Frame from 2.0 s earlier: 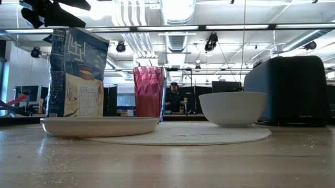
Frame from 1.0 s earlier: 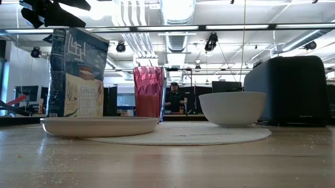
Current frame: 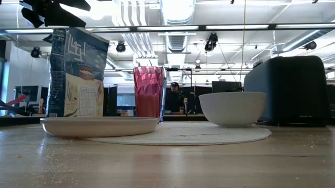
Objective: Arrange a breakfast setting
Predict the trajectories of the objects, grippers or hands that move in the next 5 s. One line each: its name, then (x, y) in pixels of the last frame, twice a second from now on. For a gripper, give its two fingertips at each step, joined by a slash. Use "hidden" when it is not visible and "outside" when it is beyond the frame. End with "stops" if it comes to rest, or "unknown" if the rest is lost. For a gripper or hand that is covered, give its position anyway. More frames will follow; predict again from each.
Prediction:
red apple: hidden hidden hidden hidden hidden hidden hidden (263, 26) (241, 18) (211, 7) (208, 4)
robot's left gripper: (85, 23)/(90, 8) (86, 23)/(90, 8) (86, 22)/(90, 8) (86, 22)/(90, 7) (86, 22)/(90, 7) (86, 22)/(90, 8) (86, 22)/(90, 8) (84, 26)/(86, 11) (45, 70)/(38, 59) (31, 110)/(25, 106) (36, 123)/(25, 126)
robot's right gripper: outside outside outside outside outside outside outside outside/(313, 21) (224, 14)/(233, 32) outside/(216, 9) outside/(214, 6)

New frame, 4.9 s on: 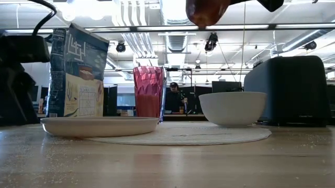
beige plate: (99, 127) (104, 127) (133, 126) (143, 125) stops
red apple: (208, 4) (208, 4) (209, 4) (215, 12) (224, 37) (220, 68) (217, 96) (218, 106) (219, 108) stops
robot's left gripper: (35, 121)/(24, 122) (53, 122)/(47, 128) (80, 110)/(79, 117) (89, 110)/(90, 117) (95, 100)/(97, 104) (102, 88)/(105, 91) (103, 86)/(106, 89) (103, 84)/(106, 86) (104, 71)/(108, 69) (108, 55)/(114, 50) (109, 55)/(114, 51)
robot's right gripper: outside/(214, 6) outside/(214, 6) outside/(214, 7) outside/(217, 10) (226, 29)/(238, 43) (226, 56)/(237, 70) (213, 89)/(227, 95) (214, 102)/(228, 104) (207, 91)/(226, 96) (209, 58)/(226, 59) (210, 69)/(226, 64)

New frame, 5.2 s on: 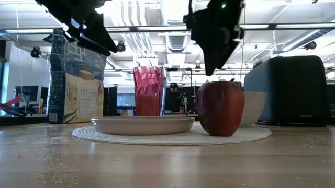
spoon with orange handle: (162, 88) (162, 88) (162, 88) (162, 88) (162, 88) (162, 88) (162, 88) (162, 88) (163, 87) (161, 77) (160, 65)
robot's left gripper: (110, 54)/(116, 51) (111, 51)/(118, 50) (109, 57)/(118, 60) (120, 57)/(127, 54) (120, 58)/(129, 52) (122, 58)/(130, 48) (121, 56)/(128, 46) (122, 54)/(129, 44) (121, 56)/(127, 47) (120, 52)/(125, 42) (124, 43)/(126, 28)
robot's right gripper: (211, 75)/(220, 69) (179, 49)/(192, 51) (160, 56)/(172, 63) (159, 66)/(170, 72) (159, 72)/(170, 77) (159, 71)/(168, 76) (159, 71)/(168, 76) (161, 72)/(167, 75) (165, 74)/(166, 74) (165, 71)/(165, 71) (169, 53)/(169, 53)

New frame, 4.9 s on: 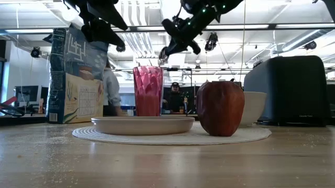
spoon with orange handle: (159, 68) (165, 53) (169, 29) (165, 25) (162, 21) (160, 19) (160, 20) (160, 20) (160, 19) (160, 17) (161, 20)
robot's left gripper: (123, 45)/(125, 30) (129, 43)/(133, 28) (140, 27)/(148, 19) (153, 29)/(161, 23) (161, 28)/(168, 22) (163, 27)/(165, 25) (164, 26)/(164, 26) (164, 26)/(164, 26) (163, 25)/(163, 25) (162, 25)/(162, 25) (162, 29)/(162, 29)
robot's right gripper: (167, 55)/(167, 55) (174, 39)/(174, 39) (175, 16)/(175, 16) (168, 3)/(168, 3) outside outside outside outside outside/(180, 5) outside outside

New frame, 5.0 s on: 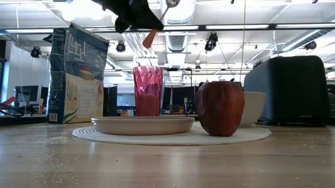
spoon with orange handle: (161, 20) (160, 9) (160, 2) (163, 2) (165, 1) (166, 1) (169, 2) (173, 4) (191, 19) (213, 26) (239, 25)
robot's left gripper: (162, 29)/(162, 29) (162, 16)/(162, 16) (164, 2)/(164, 2) outside outside outside outside (171, 0)/outside (165, 7)/(171, 1) (163, 16)/(168, 10) (155, 18)/(160, 15)
robot's right gripper: outside outside/(193, 1) outside/(177, 3) outside outside outside outside outside (184, 17)/(184, 18) (204, 32)/(205, 32) (228, 35)/(228, 35)

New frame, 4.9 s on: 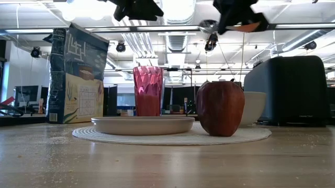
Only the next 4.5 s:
spoon with orange handle: (229, 27) (279, 17) (314, 49) (314, 80) (314, 112) (302, 121) (289, 129) (287, 131) stops
robot's left gripper: (157, 18)/(162, 14) (152, 22)/(156, 19) (151, 22)/(156, 20) (151, 22)/(155, 19) (151, 21)/(155, 19) (151, 22)/(155, 19) (150, 23)/(154, 21) (149, 26)/(153, 24) (147, 30)/(151, 28) (146, 31)/(149, 30)
robot's right gripper: (219, 33)/(219, 33) (264, 31)/(264, 31) (305, 61)/(305, 61) (315, 104)/(315, 104) (310, 121)/(310, 121) (294, 122)/(294, 122) (279, 124)/(289, 129) (264, 87)/(277, 96) (238, 66)/(241, 69) (232, 89)/(232, 89)

